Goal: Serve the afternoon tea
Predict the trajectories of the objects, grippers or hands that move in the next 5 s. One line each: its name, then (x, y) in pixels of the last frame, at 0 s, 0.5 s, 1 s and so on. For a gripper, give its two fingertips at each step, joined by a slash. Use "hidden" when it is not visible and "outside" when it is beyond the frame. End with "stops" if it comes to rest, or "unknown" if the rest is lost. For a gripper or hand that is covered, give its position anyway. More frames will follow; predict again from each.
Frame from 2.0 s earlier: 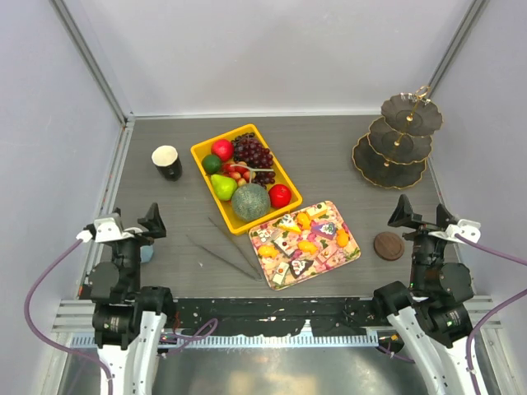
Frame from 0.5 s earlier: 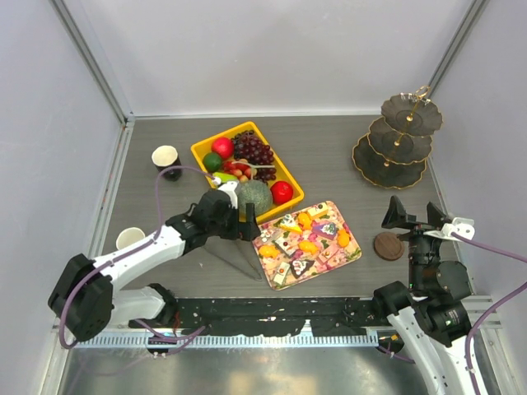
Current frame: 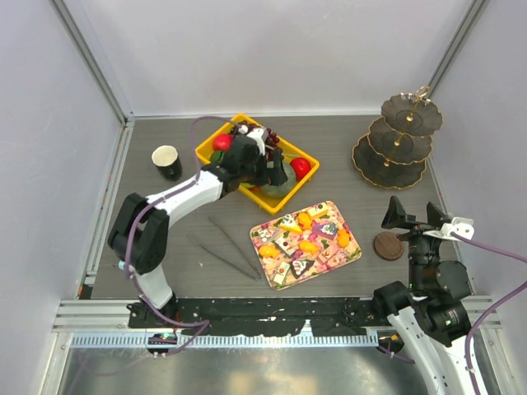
yellow fruit bin: (257, 163) (259, 160) (259, 160) (256, 133) stops
floral pastry tray: (305, 244) (305, 244) (305, 244) (305, 244) (305, 244) (304, 244) (297, 237) (287, 218) (281, 193) (282, 188) (282, 188)
robot's left gripper: (261, 176)/(285, 177) (261, 178)/(285, 183) (269, 210)/(291, 213) (273, 160)/(294, 157) (255, 139)/(277, 138) (153, 162)/(188, 163) (126, 193)/(163, 191) stops
robot's right gripper: (394, 195)/(428, 201) (390, 196)/(424, 200) (390, 196)/(424, 200) (378, 196)/(411, 198) (334, 231)/(360, 229) (321, 280)/(347, 274) (310, 283)/(337, 274) (287, 256)/(312, 247) (276, 220)/(302, 213) (255, 235)/(272, 224) (235, 251)/(247, 239)

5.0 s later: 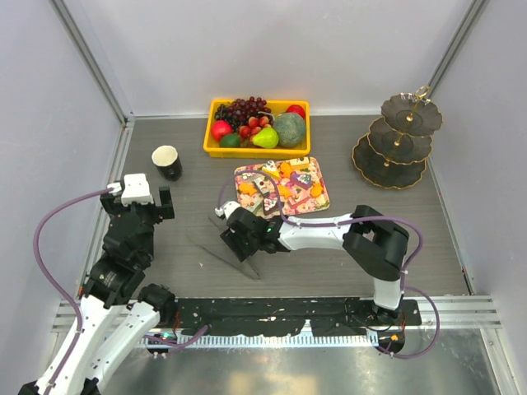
metal tongs: (226, 250) (238, 251) (253, 226) (265, 218) (267, 219) (267, 219) (267, 219) (269, 220) (274, 222) (272, 225) (273, 226)
robot's left gripper: (124, 193)/(161, 189) (142, 189)/(177, 187) (187, 212)/(211, 209) (226, 210)/(244, 208) (231, 200)/(247, 195) (237, 198)/(248, 193) (241, 193)/(248, 189) (243, 195)/(250, 190) (247, 195)/(253, 190) (249, 197)/(254, 191) (247, 202)/(257, 191)
robot's right gripper: (236, 253)/(248, 241) (252, 252)/(253, 251) (269, 231)/(269, 230) (277, 227)/(278, 226) (278, 228)/(279, 228) (279, 230)/(279, 230) (278, 230)/(283, 228) (273, 236)/(296, 221) (265, 238)/(288, 223) (266, 237)/(276, 230) (267, 237)/(276, 231)

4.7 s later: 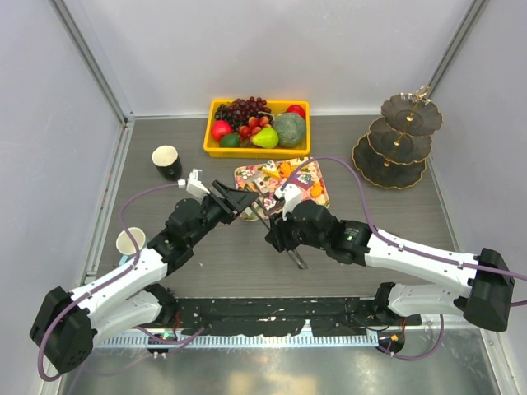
metal tongs: (272, 225) (273, 226) (275, 226) (276, 226) (276, 227) (275, 228) (275, 229) (275, 230) (280, 230) (291, 224) (305, 219)
robot's left gripper: (248, 198)/(255, 191) (248, 204)/(259, 192) (251, 203)/(259, 193) (254, 201)/(258, 193) (250, 203)/(256, 192) (251, 206)/(258, 193) (255, 203)/(259, 195) (257, 204)/(259, 195) (248, 207)/(254, 193) (170, 186)/(192, 176) (149, 175)/(184, 177)
robot's right gripper: (267, 237)/(276, 231) (267, 237)/(275, 232) (268, 238)/(276, 233) (269, 238)/(278, 231) (271, 236)/(280, 229) (270, 236)/(277, 230) (269, 236)/(277, 230) (268, 239)/(277, 232) (273, 239)/(280, 234) (287, 231)/(298, 223) (317, 218)/(331, 212)

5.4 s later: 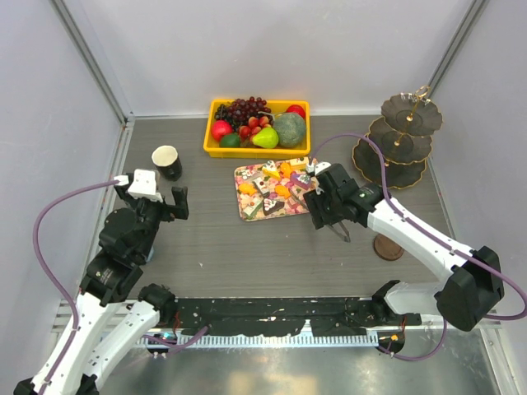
metal tongs: (318, 214) (316, 215) (313, 220) (311, 226) (313, 225) (314, 224) (294, 224) (290, 226) (287, 226) stops
robot's left gripper: (149, 182)/(184, 186) (148, 183)/(184, 186) (148, 183)/(183, 186) (148, 183)/(183, 186) (149, 184)/(184, 187) (179, 192)/(207, 193) (241, 200)/(262, 198) (261, 194)/(270, 191) stops
robot's right gripper: (315, 221)/(331, 214) (314, 222)/(331, 215) (312, 223)/(330, 216) (315, 228)/(329, 222) (317, 230)/(320, 229) (324, 224)/(325, 224) (305, 227)/(305, 226) (297, 230)/(298, 230) (285, 230)/(308, 219) (278, 243)/(301, 228) (282, 241)/(293, 233)

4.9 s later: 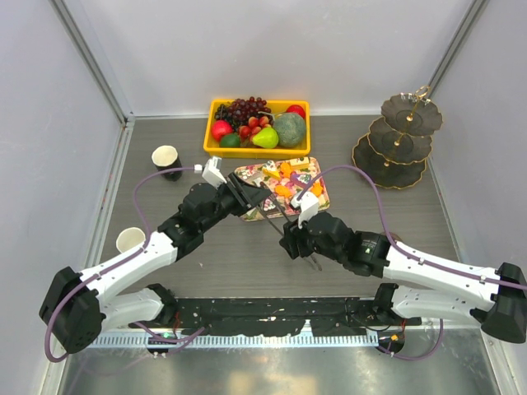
metal tongs: (286, 228) (287, 228) (287, 229) (286, 231) (283, 232) (282, 231) (282, 231) (282, 231) (280, 233) (278, 235) (278, 237)
robot's left gripper: (262, 193)/(267, 190) (258, 197)/(269, 190) (257, 200)/(271, 190) (269, 198)/(272, 196) (263, 204)/(267, 198) (260, 206)/(265, 199) (255, 204)/(263, 193) (254, 206)/(263, 194) (259, 203)/(265, 195) (257, 207)/(264, 199) (257, 209)/(263, 200)
robot's right gripper: (281, 241)/(294, 232) (284, 239)/(294, 233) (286, 238)/(292, 234) (285, 242)/(292, 237) (280, 242)/(289, 235) (281, 242)/(288, 237) (280, 241)/(286, 237) (280, 239)/(285, 236) (278, 241)/(284, 238) stops

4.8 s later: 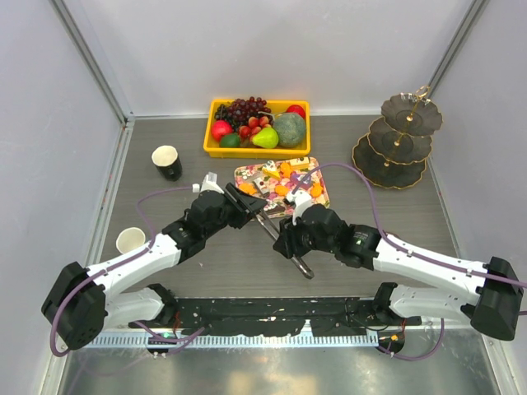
metal tongs: (278, 237) (279, 238) (281, 239) (288, 234) (305, 217) (323, 200) (326, 193) stops
robot's left gripper: (257, 208)/(263, 200) (257, 209)/(263, 201) (257, 212)/(263, 203) (217, 196)/(233, 181) (131, 166)/(166, 160) (143, 175)/(179, 176) (122, 178)/(160, 174) stops
robot's right gripper: (275, 246)/(283, 241) (273, 249)/(283, 242) (278, 250)/(285, 245) (287, 245)/(294, 240) (307, 229)/(318, 223) (326, 207)/(338, 200) (329, 199)/(340, 192) (326, 200)/(338, 193) stops

